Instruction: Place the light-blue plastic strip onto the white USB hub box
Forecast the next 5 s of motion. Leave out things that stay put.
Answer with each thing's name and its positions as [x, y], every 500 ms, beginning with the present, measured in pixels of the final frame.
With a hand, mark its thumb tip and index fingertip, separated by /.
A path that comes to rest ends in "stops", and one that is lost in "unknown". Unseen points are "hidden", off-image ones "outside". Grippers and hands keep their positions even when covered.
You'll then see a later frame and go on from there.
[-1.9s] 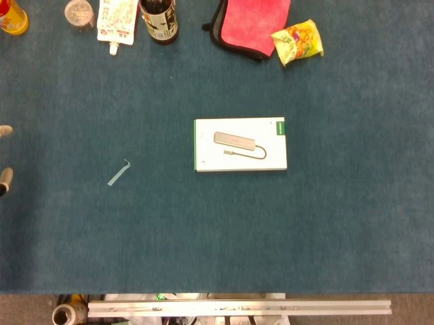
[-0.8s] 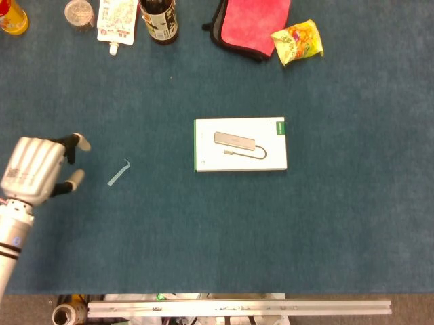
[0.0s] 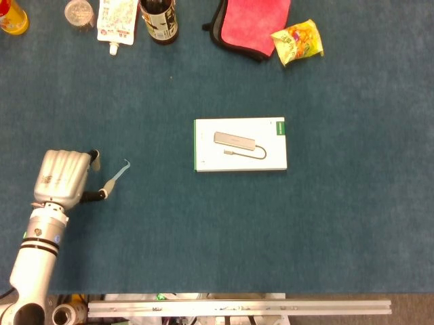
light-blue plastic strip: [119, 173] [119, 173] [119, 173] [119, 173] [119, 173] [119, 173] [118, 174] [120, 173] [124, 162] [172, 150] [205, 139]
left robot hand: [113, 181]/[97, 169] [123, 180]/[107, 169] [120, 181]/[109, 168] [120, 182]/[112, 169] [117, 181]/[111, 173] [123, 180]/[112, 175] [117, 179]/[113, 176] [117, 177]/[114, 174] [119, 165]/[119, 161] [166, 150]/[169, 146] [200, 139]/[205, 134]

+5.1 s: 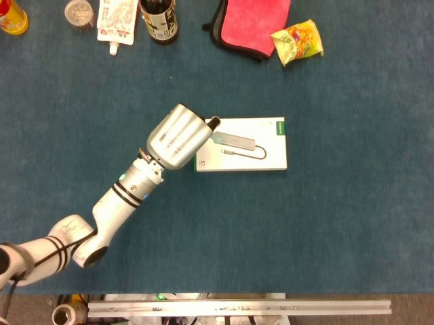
light-blue plastic strip: [211, 137] [215, 143] [213, 140] [210, 142] [208, 146] stops
left robot hand: [205, 137]/[211, 132] [213, 143]/[220, 135] [212, 141]/[221, 132] [209, 143]/[218, 134] [208, 146]/[217, 137] [206, 147]/[218, 135] [206, 148]/[225, 130] [210, 145]/[231, 123] [211, 148]/[236, 124] [214, 153]/[239, 129] [218, 156]/[246, 132]

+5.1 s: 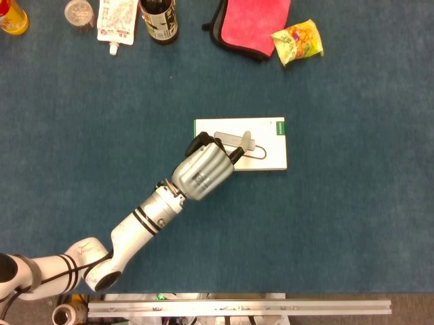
left robot hand: [218, 156]/[248, 132] [218, 153]/[248, 127] [207, 147]/[231, 116] [165, 130]/[184, 85] [109, 119]/[121, 57] [63, 125]/[64, 68] [50, 131]/[49, 71] [47, 132]/[45, 71] [46, 131]/[43, 70] stops
right robot hand: outside [431, 146]/[429, 117] [431, 146]/[428, 117] [406, 145]/[397, 119] [367, 142]/[351, 121] [313, 144]/[287, 131] [269, 151]/[242, 144] [245, 154]/[223, 148] [238, 152]/[219, 146] [234, 153]/[215, 146] [234, 153]/[216, 146]

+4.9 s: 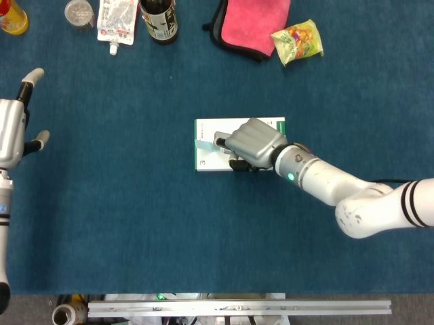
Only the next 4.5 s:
light-blue plastic strip: [207, 146] [211, 146] [214, 145] [215, 145] [217, 145] [211, 147] [207, 148] stops
left robot hand: [46, 132]/[41, 70] [45, 133]/[39, 70] [45, 133]/[39, 71] [45, 133]/[39, 71] [44, 133]/[37, 72] [43, 133]/[36, 71] [41, 133]/[33, 71] [40, 133]/[33, 71] [42, 132]/[34, 70] [36, 130]/[27, 67]
right robot hand: [234, 153]/[216, 146] [238, 153]/[219, 147] [240, 152]/[221, 147] [242, 152]/[223, 146] [243, 153]/[225, 148] [237, 155]/[218, 148] [234, 154]/[215, 148] [234, 153]/[216, 147] [239, 151]/[220, 146] [263, 133]/[238, 121]

